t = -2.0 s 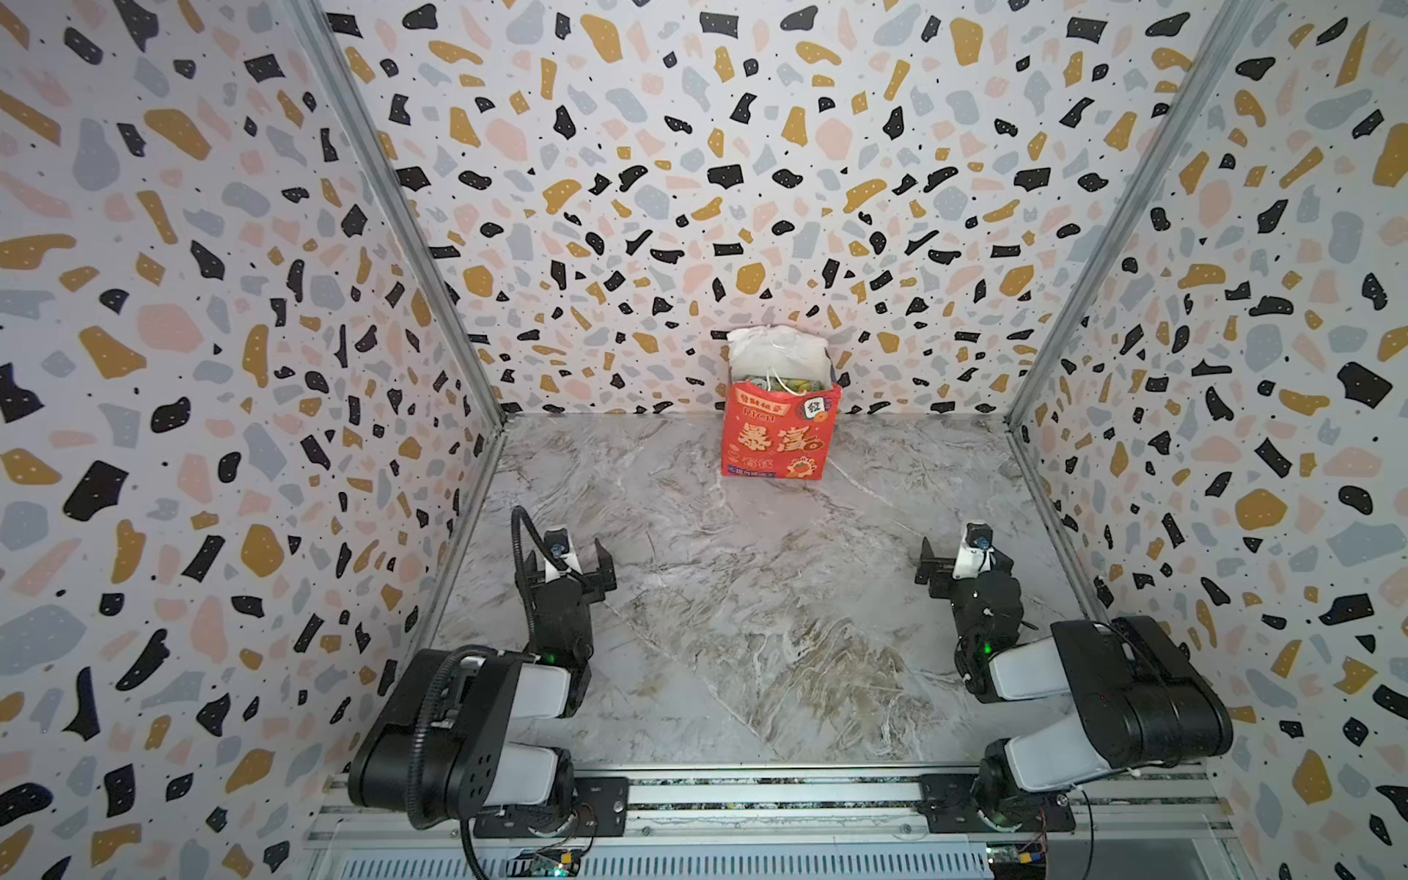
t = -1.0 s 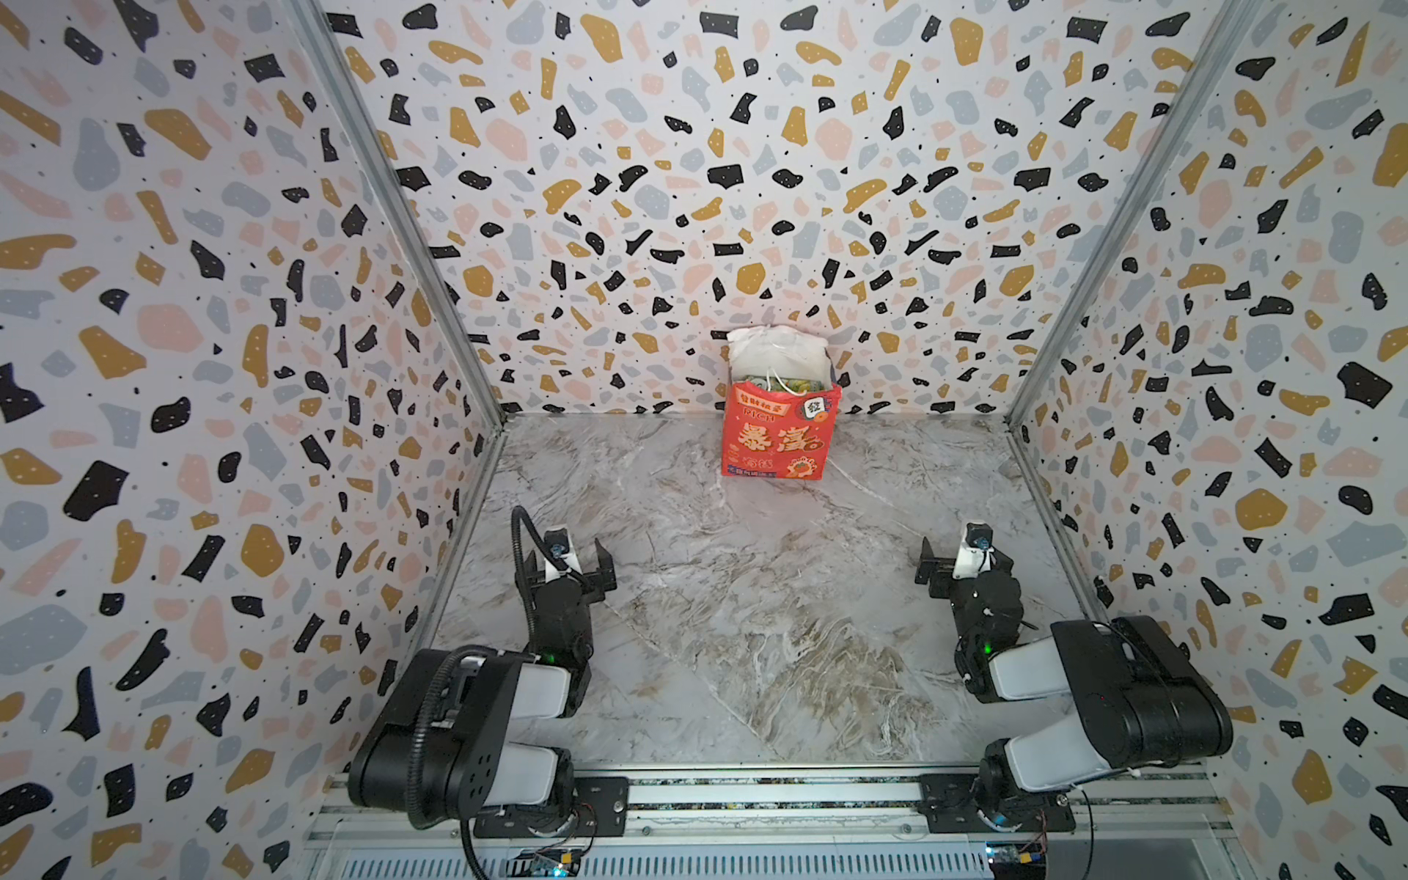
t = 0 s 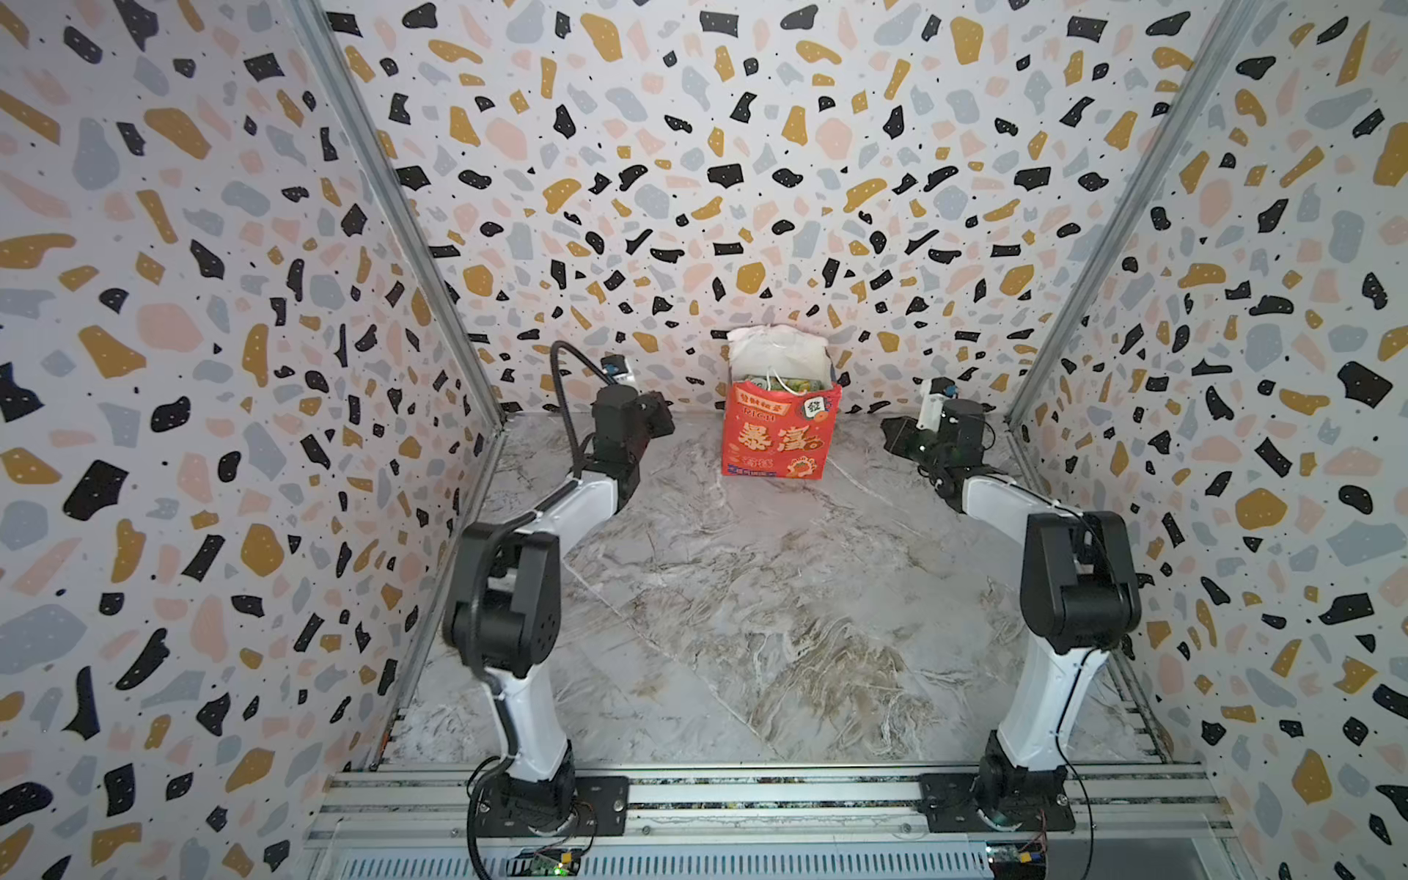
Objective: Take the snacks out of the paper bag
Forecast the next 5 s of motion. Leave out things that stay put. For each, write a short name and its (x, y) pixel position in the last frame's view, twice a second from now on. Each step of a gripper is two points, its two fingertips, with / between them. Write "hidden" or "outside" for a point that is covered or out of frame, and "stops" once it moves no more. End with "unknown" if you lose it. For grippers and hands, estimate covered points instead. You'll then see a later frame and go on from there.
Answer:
red paper bag: (779, 409) (779, 409) (778, 410) (777, 411) (746, 425) (749, 430) (758, 434) (763, 436) (763, 436) (772, 442) (757, 448)
green and yellow Fox's candy packet: (779, 405) (779, 405) (779, 405) (779, 407) (746, 418) (749, 424) (759, 427) (766, 429) (766, 429) (774, 438) (761, 444)
robot's left gripper: (659, 396)/(660, 396) (709, 404)/(710, 404) (723, 421)/(724, 421) (720, 436)/(720, 435) (693, 410)/(694, 409) (701, 440)/(701, 440) (699, 438)/(700, 437) (701, 424)/(702, 423) (717, 459)/(717, 459) (717, 478)/(717, 478) (667, 408)/(668, 408)
robot's right gripper: (882, 421)/(886, 422) (836, 423)/(837, 424) (814, 425)/(815, 426) (814, 427)/(815, 428) (793, 451)/(794, 452) (852, 434)/(854, 436) (864, 440)/(867, 442) (837, 432)/(840, 434) (797, 436)/(799, 438) (790, 439)/(793, 441) (774, 452)/(776, 453)

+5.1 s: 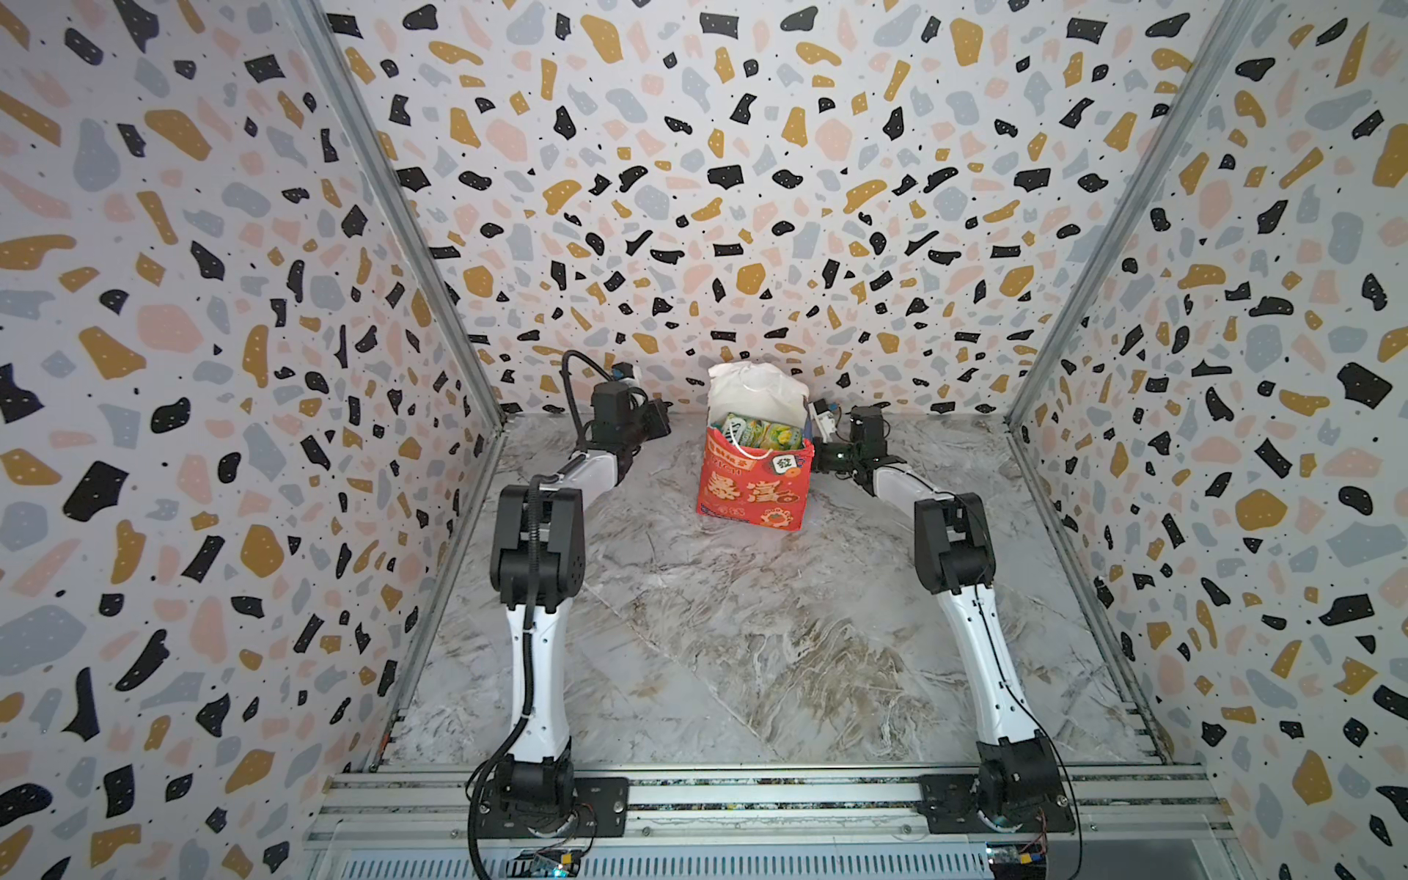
red paper bag: (755, 449) (745, 454) (746, 461) (775, 482) (777, 482) (777, 482) (777, 482) (777, 482) (777, 484) (781, 492) (777, 542)
green and yellow Fox's candy packet: (759, 444) (749, 450) (748, 459) (775, 482) (777, 482) (777, 482) (777, 482) (777, 482) (777, 485) (781, 503) (777, 547)
robot's left gripper: (672, 408)/(673, 408) (698, 456)/(698, 456) (702, 476)/(702, 476) (725, 520)/(726, 520) (605, 442)/(657, 437) (645, 455)/(688, 460) (652, 458)/(693, 464) (657, 459)/(692, 464) (675, 452)/(700, 458) (690, 467)/(711, 474) (717, 512)/(735, 522)
robot's right gripper: (772, 451)/(774, 452) (759, 448)/(760, 448) (757, 463)/(758, 463) (796, 454)/(798, 455) (856, 373)/(883, 364) (803, 422)/(830, 394) (785, 421)/(802, 400) (792, 411)/(793, 410) (791, 412)/(791, 412) (801, 430)/(802, 430) (794, 488)/(794, 487)

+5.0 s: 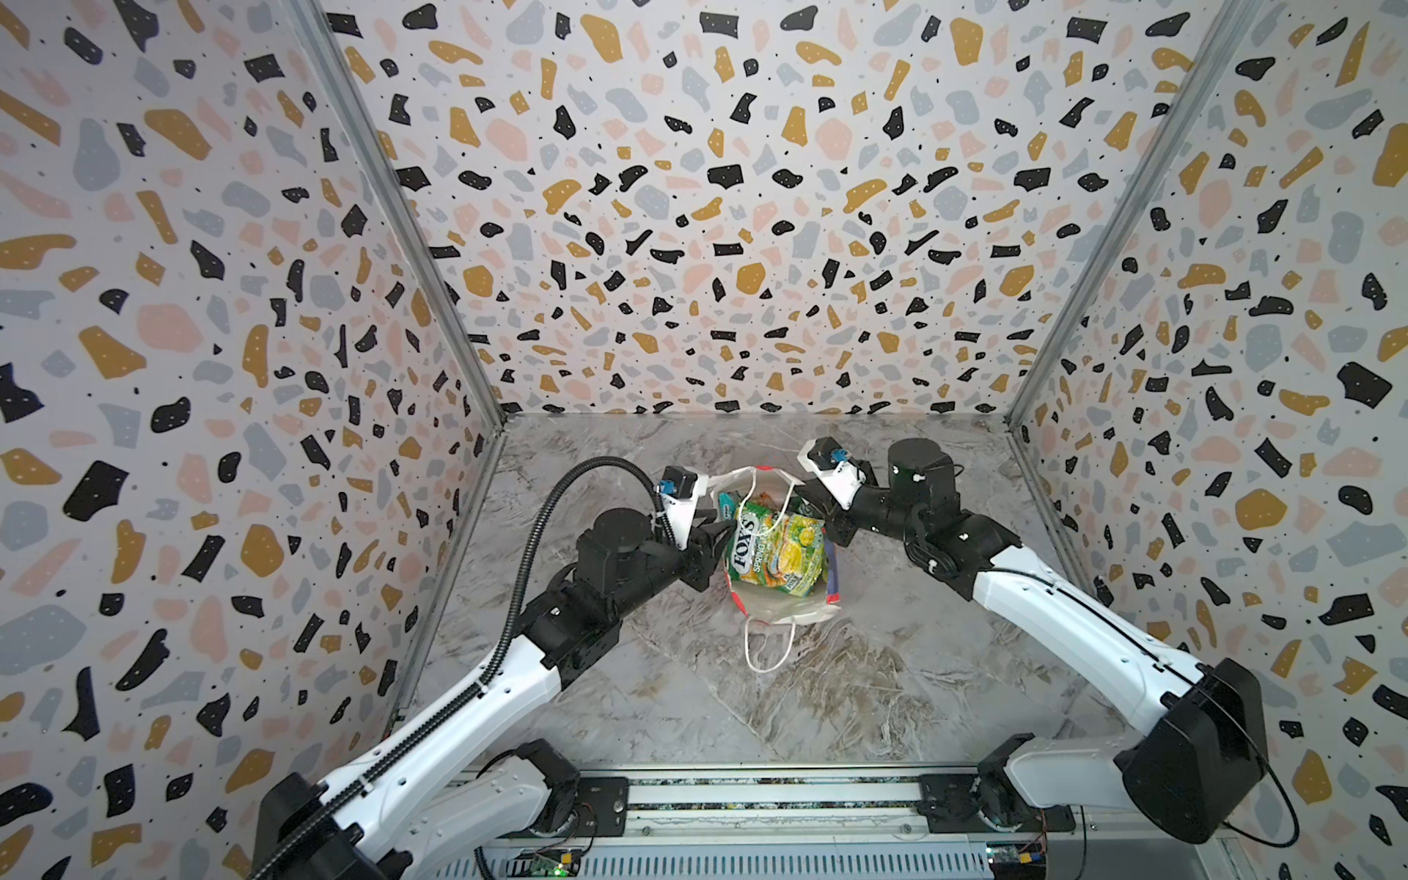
green and yellow Fox's candy packet: (777, 550) (768, 554) (766, 553) (763, 550) (760, 547) (752, 546) (738, 535) (740, 541) (729, 540) (697, 607) (661, 692)
robot's left gripper: (718, 514)/(736, 524) (743, 551)/(762, 564) (769, 565)/(800, 583) (781, 553)/(819, 571) (773, 546)/(812, 559) (784, 551)/(788, 553) (774, 540)/(774, 540) (745, 536)/(746, 536) (719, 520)/(720, 521) (667, 454)/(668, 455) (635, 528)/(679, 536)

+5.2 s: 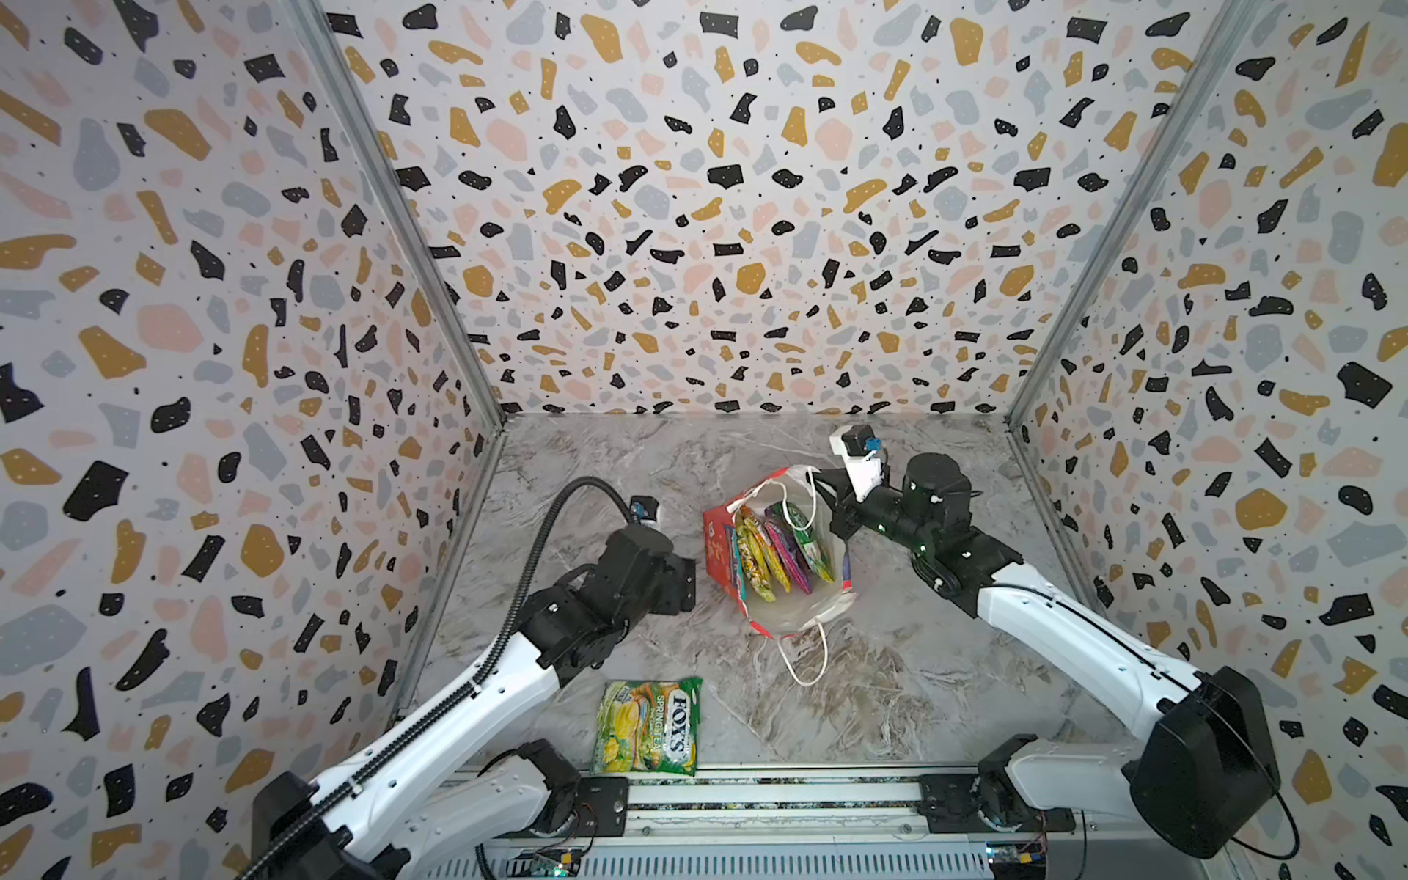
red paper bag: (779, 552) (785, 550) (785, 550) (785, 550) (785, 550) (785, 550) (785, 550) (785, 552) (785, 554) (785, 552) (779, 496)
green and yellow Fox's candy packet: (647, 726) (647, 726) (645, 728) (653, 680) (653, 674) (653, 669) (653, 659) (653, 632) (653, 605) (656, 598) (629, 585)
robot's left gripper: (640, 565)/(694, 568) (616, 689)/(679, 686) (622, 715)/(675, 713) (624, 665)/(669, 661) (620, 584)/(671, 585) (620, 647)/(669, 644) (632, 635)/(667, 633) (619, 557)/(651, 559) (617, 541)/(671, 538) (630, 601)/(667, 597) (596, 556)/(626, 556)

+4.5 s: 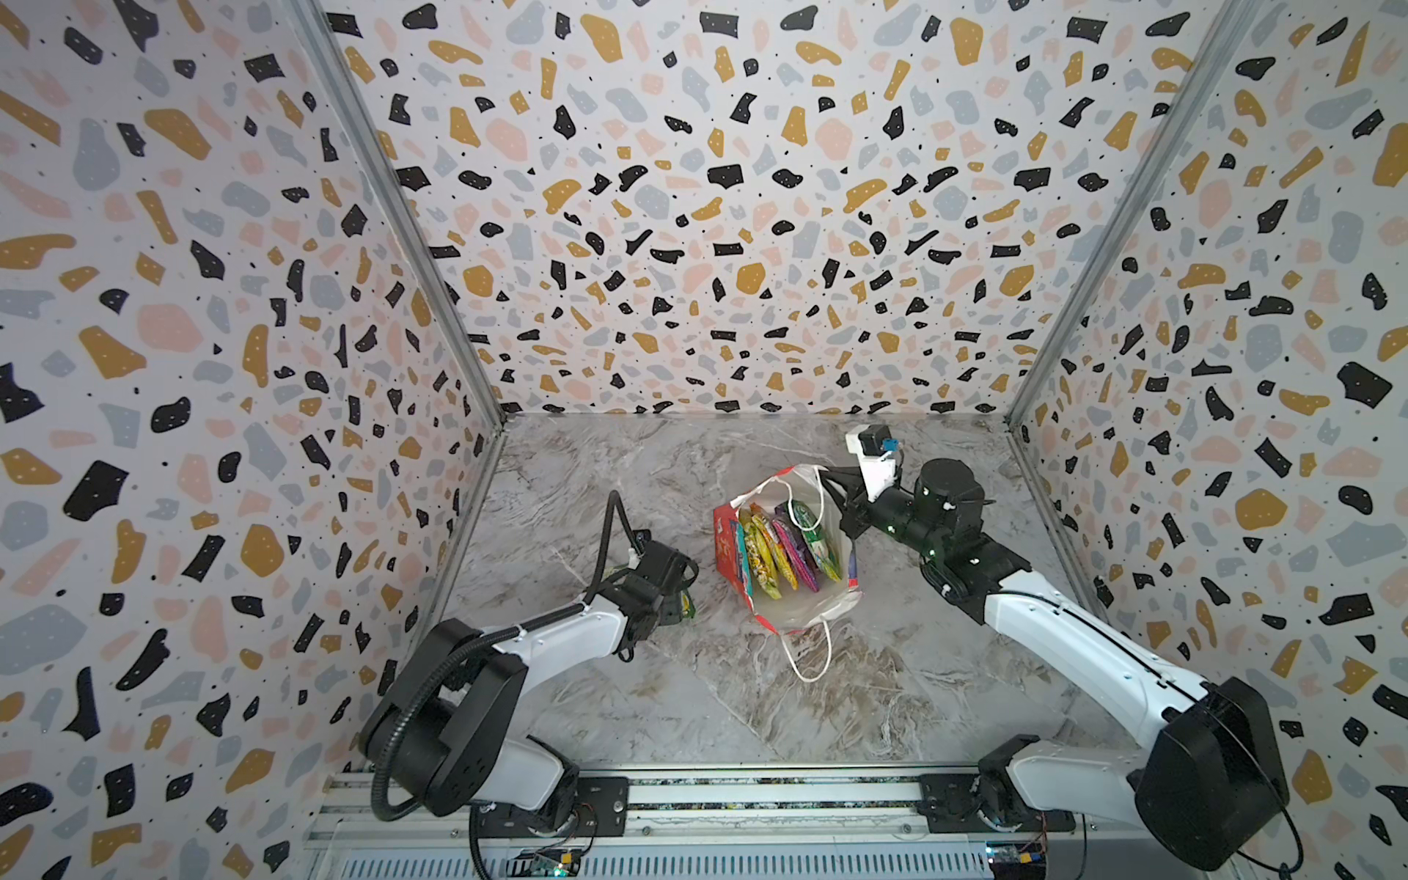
red paper bag: (785, 552) (779, 496) (777, 477) stops
green and yellow Fox's candy packet: (656, 598) (629, 585) (620, 568) (618, 559) (602, 559) (578, 555) (572, 546) (572, 535) stops
robot's left gripper: (630, 601)/(667, 597) (597, 557)/(626, 556) (616, 541)/(643, 537) (642, 583)/(653, 582) (618, 552)/(628, 550) (589, 563)/(624, 555) (546, 591)/(589, 573) (550, 558)/(587, 544) (533, 545)/(569, 528) (615, 461)/(666, 458) (623, 465)/(674, 464)
robot's right gripper: (818, 473)/(821, 471) (823, 465)/(827, 462) (820, 467)/(834, 457) (821, 468)/(837, 458) (821, 467)/(838, 456) (823, 466)/(840, 455) (823, 466)/(841, 454) (825, 464)/(843, 452) (827, 419)/(846, 409) (814, 382)/(833, 372) (795, 410)/(811, 399)

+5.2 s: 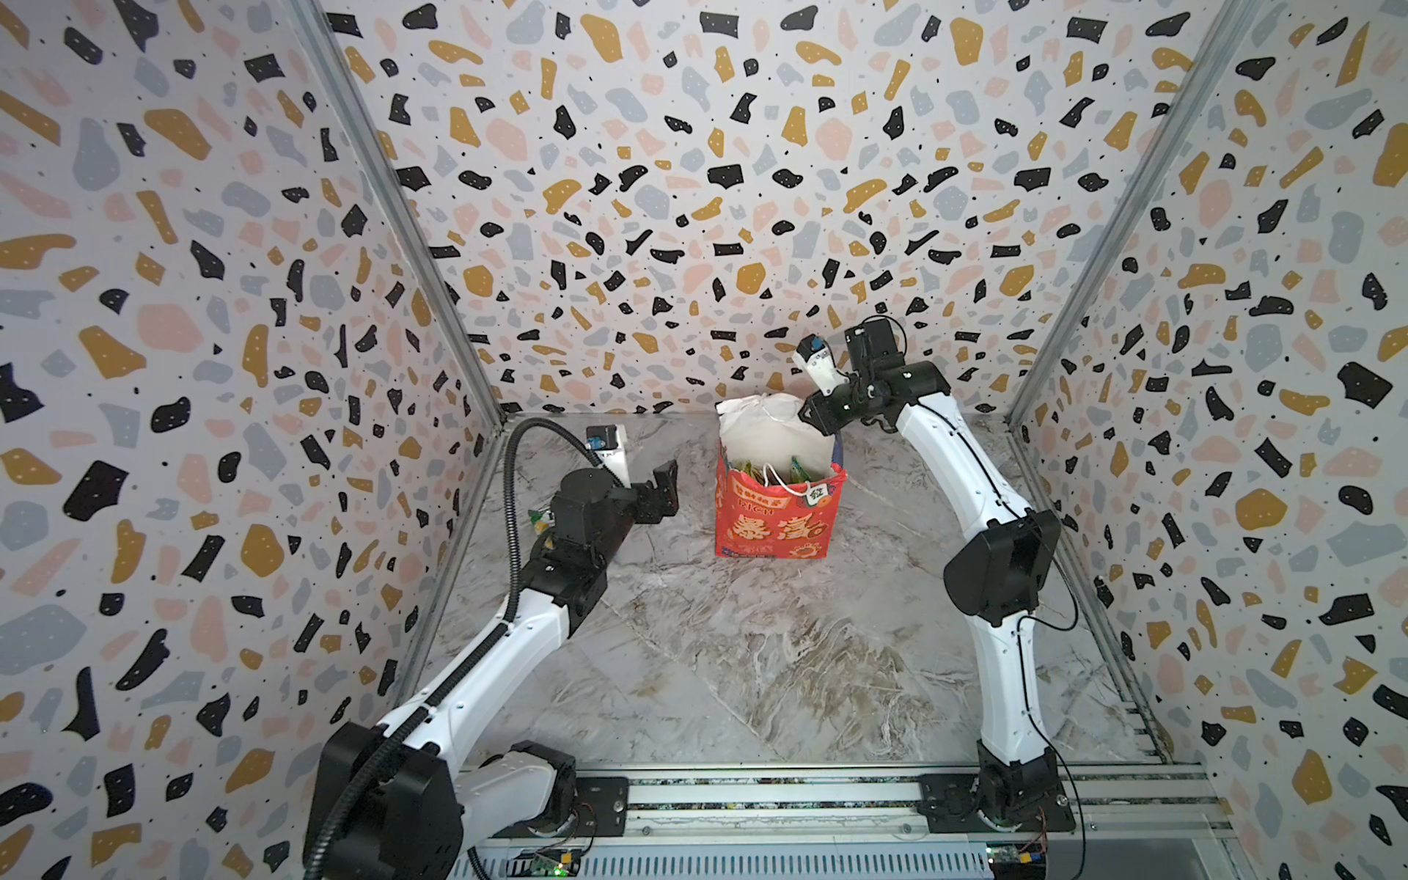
red paper bag: (779, 480) (779, 481) (779, 504) (774, 538) (768, 572) (769, 584) (774, 582) (786, 575) (792, 570) stops
robot's left gripper: (623, 465)/(674, 464) (630, 457)/(676, 459) (653, 479)/(680, 484) (687, 528)/(712, 539) (739, 590)/(765, 608) (767, 584)/(802, 601) (767, 560)/(803, 571) (781, 538)/(814, 548) (800, 546)/(828, 555) (815, 548)/(829, 552) (817, 547)/(818, 547)
robot's right gripper: (796, 416)/(805, 410) (794, 415)/(794, 415) (811, 450)/(811, 449) (785, 520)/(785, 520) (784, 520)/(784, 519) (796, 520)/(797, 520) (804, 522)/(804, 522) (816, 513)/(816, 513) (819, 508)/(820, 508) stops

